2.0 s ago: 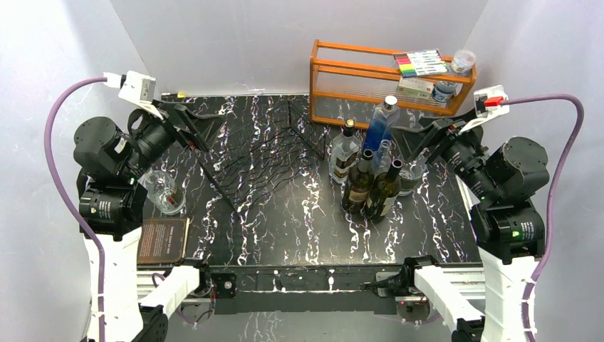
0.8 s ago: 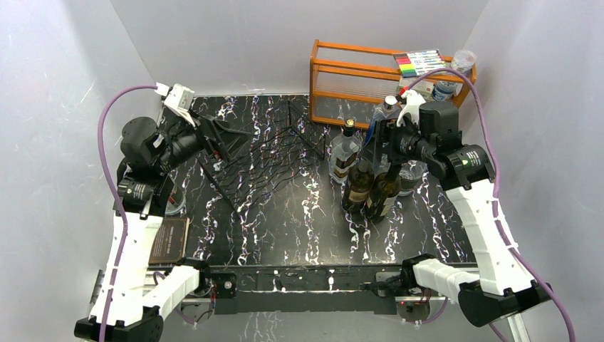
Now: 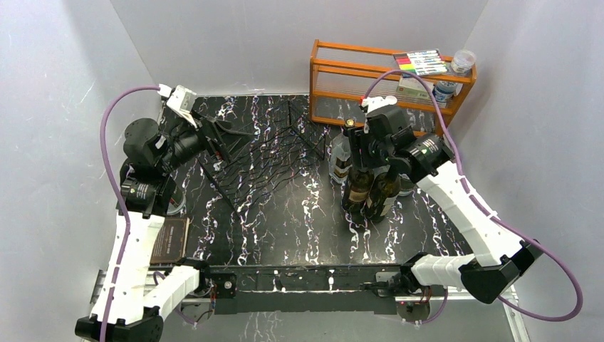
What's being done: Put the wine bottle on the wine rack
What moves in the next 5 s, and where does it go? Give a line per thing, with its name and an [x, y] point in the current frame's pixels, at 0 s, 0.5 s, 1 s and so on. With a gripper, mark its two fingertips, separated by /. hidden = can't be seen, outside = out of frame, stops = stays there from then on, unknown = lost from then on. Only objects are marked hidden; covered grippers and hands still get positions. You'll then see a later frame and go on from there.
dark green wine bottle: [358, 185] [346, 189] [320, 198] [310, 203] [304, 206] [298, 208] [294, 208] [291, 186] [292, 180] stops
robot's left gripper: [232, 123]/[253, 134] [227, 129]/[250, 136] [258, 160]/[275, 174] [293, 195]/[304, 214] [299, 198]/[308, 219] [303, 205]/[307, 228] [299, 203]/[302, 224] [294, 168]/[295, 193] [291, 163]/[288, 187] [294, 158]/[289, 182] [293, 163]/[289, 187]
robot's right gripper: [352, 160]/[371, 155] [352, 161]/[363, 158] [328, 169]/[337, 166] [322, 174]/[330, 172] [320, 176]/[328, 174] [317, 180]/[324, 177] [312, 183]/[324, 178] [313, 180]/[331, 166] [309, 191]/[324, 178] [303, 206]/[315, 196] [305, 206]/[315, 197]

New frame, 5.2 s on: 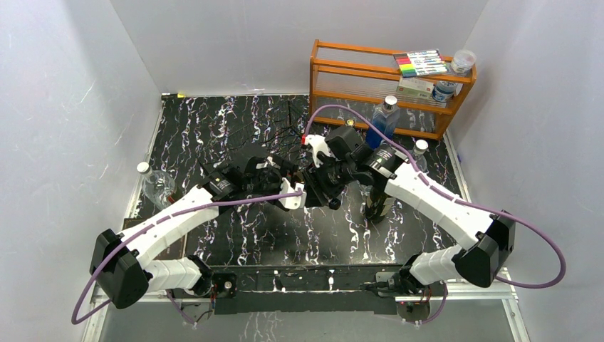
dark green wine bottle: [293, 177] [293, 176] [293, 177] [294, 179] [297, 180] [299, 181] [301, 182] [300, 191] [295, 201] [284, 211] [275, 213]
robot's left gripper: [294, 165]/[290, 188] [292, 162]/[290, 186] [289, 165]/[286, 189] [291, 166]/[288, 190] [294, 167]/[292, 191] [295, 156]/[295, 187] [287, 157]/[287, 188] [268, 138]/[284, 169] [257, 129]/[285, 147] stops
robot's right gripper: [306, 204]/[316, 194] [302, 201]/[318, 189] [307, 202]/[313, 197] [308, 203]/[315, 197] [312, 203]/[319, 197] [316, 201]/[323, 196] [317, 205]/[324, 200] [318, 209]/[325, 204] [314, 227]/[321, 223] [298, 230]/[305, 226] [288, 234]/[295, 229]

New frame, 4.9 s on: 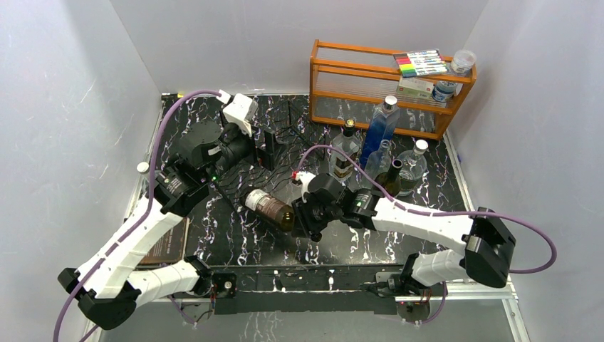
dark green wine bottle: [277, 213] [264, 212] [252, 203] [244, 196] [240, 194] stops
robot's left gripper: [259, 129]/[288, 143] [256, 131]/[285, 145] [255, 131]/[284, 145] [256, 131]/[285, 145] [233, 123]/[266, 133] [228, 120]/[262, 131] [223, 114]/[258, 126] [226, 118]/[259, 132] [244, 138]/[274, 152] [260, 156]/[286, 167] [273, 162]/[297, 177]
robot's right gripper: [292, 233]/[299, 229] [277, 233]/[284, 228] [263, 223]/[271, 219] [252, 217]/[260, 214] [247, 215]/[255, 211] [240, 214]/[257, 206] [252, 203]/[273, 195] [317, 145]/[341, 145] [340, 124]/[365, 127] [345, 132]/[355, 131] [341, 136]/[351, 134]

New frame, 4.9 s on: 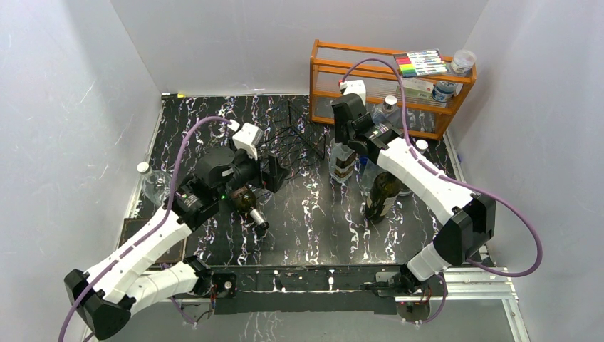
clear square liquor bottle: [343, 155] [337, 168] [330, 183] [325, 196] [318, 197] [313, 194] [310, 180] [308, 167] [303, 160] stops
robot's left gripper: [263, 158]/[289, 169] [282, 165]/[303, 181] [305, 184]/[316, 204] [313, 193]/[319, 214] [314, 199]/[316, 219] [314, 203]/[314, 224] [311, 195]/[314, 213] [300, 163]/[303, 185] [296, 148]/[295, 167] [299, 140]/[297, 157] [299, 143]/[298, 160]
robot's right gripper: [343, 132]/[353, 131] [340, 144]/[350, 143] [334, 161]/[343, 158] [326, 170]/[333, 165] [321, 171]/[327, 165] [320, 172]/[326, 166] [320, 169]/[326, 163] [325, 167]/[341, 154] [328, 164]/[347, 152] [325, 178]/[346, 164] [323, 187]/[335, 178]

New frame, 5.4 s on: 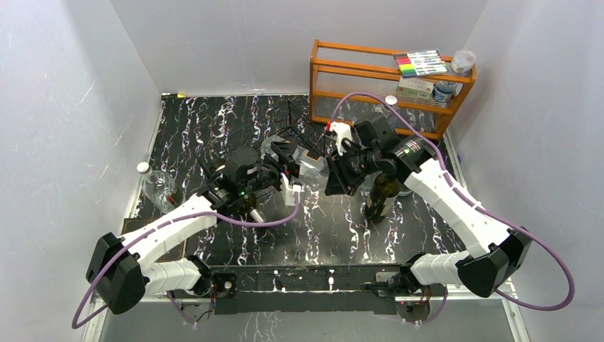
clear square liquor bottle: [302, 162] [305, 163] [306, 162] [305, 161] [299, 161] [293, 161] [288, 161] [285, 159] [284, 158] stops
robot's left gripper: [297, 146]/[296, 164] [300, 145]/[298, 165] [298, 135]/[296, 162] [293, 136]/[289, 163] [289, 142]/[284, 168] [276, 143]/[273, 163] [274, 145]/[272, 165] [273, 143]/[270, 162] [273, 143]/[271, 161] [271, 142]/[269, 160] [269, 140]/[267, 158]
robot's right gripper: [326, 191]/[332, 186] [328, 193]/[334, 187] [328, 189]/[334, 182] [327, 187]/[333, 181] [321, 180]/[327, 174] [311, 176]/[317, 171] [307, 180]/[314, 174] [299, 183]/[313, 172] [297, 180]/[312, 170] [294, 180]/[307, 174] [288, 181]/[304, 174]

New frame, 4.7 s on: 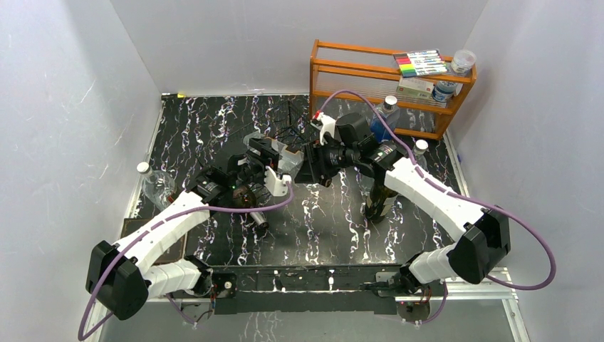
clear square liquor bottle: [281, 156] [280, 155] [281, 153] [281, 150] [281, 148] [269, 164] [245, 167] [231, 170] [225, 171] stops
robot's left gripper: [271, 142]/[269, 160] [269, 140]/[267, 158] [268, 140]/[266, 158] [271, 142]/[269, 160] [271, 131]/[273, 158] [255, 124]/[266, 152] [218, 86]/[256, 108] [214, 96]/[250, 113] [204, 92]/[242, 108] stops
robot's right gripper: [294, 180]/[307, 174] [288, 181]/[304, 174] [289, 179]/[303, 173] [293, 181]/[306, 175] [290, 173]/[304, 167] [294, 173]/[309, 167] [278, 190]/[293, 184] [251, 183]/[259, 181] [241, 188]/[249, 186] [236, 189]/[243, 188] [230, 187]/[237, 187]

